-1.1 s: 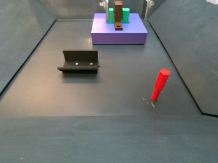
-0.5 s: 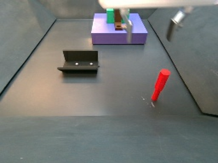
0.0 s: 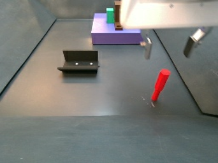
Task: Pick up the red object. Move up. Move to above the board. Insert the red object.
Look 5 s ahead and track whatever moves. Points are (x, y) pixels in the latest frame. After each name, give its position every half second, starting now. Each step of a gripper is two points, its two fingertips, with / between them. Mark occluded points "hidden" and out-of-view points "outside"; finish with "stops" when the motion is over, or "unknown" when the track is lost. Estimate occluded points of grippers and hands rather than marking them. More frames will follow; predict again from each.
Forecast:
red peg: (161, 84) (161, 84) (161, 84) (162, 84) (169, 84) (171, 84) (173, 84) (178, 76) (195, 45) (201, 13) hidden
gripper: (146, 55)/(183, 54) (152, 69)/(188, 68) (152, 79)/(187, 78) (151, 82)/(186, 81) (160, 82)/(176, 82) (163, 81)/(178, 81) (163, 81)/(179, 81) (165, 77)/(181, 77) (181, 45)/(201, 45) outside outside

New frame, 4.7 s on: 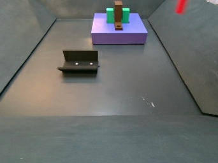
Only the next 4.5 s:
red peg: (182, 6) hidden hidden hidden (110, 3) (114, 7) (116, 10) (117, 11) (119, 13) (119, 18)
gripper: outside outside outside outside outside outside (111, 4)/(120, 4) (112, 6)/(121, 6) (113, 9)/(122, 9) (114, 15)/(123, 14)

